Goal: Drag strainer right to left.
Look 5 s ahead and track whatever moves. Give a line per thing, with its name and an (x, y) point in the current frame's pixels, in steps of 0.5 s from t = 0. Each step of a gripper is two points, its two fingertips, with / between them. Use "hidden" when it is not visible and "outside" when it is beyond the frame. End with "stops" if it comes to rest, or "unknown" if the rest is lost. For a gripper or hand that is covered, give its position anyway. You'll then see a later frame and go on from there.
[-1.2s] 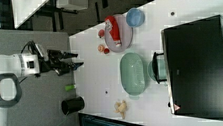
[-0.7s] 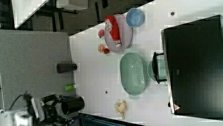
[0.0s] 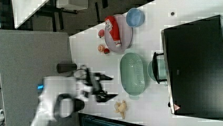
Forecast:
green oval strainer: (132, 74) (131, 75) (129, 76) (127, 77) (127, 77) (117, 78) (107, 79) (102, 80) (98, 79) (95, 79) (94, 80)
black robot gripper: (113, 79)/(118, 94) (117, 76)/(122, 92) (120, 74)/(125, 89) (123, 71)/(127, 86) (125, 69)/(127, 83) (115, 71)/(117, 83) (106, 73)/(107, 84) (100, 73)/(102, 84) (95, 71)/(98, 84) (90, 70)/(93, 82) (83, 68)/(87, 79)

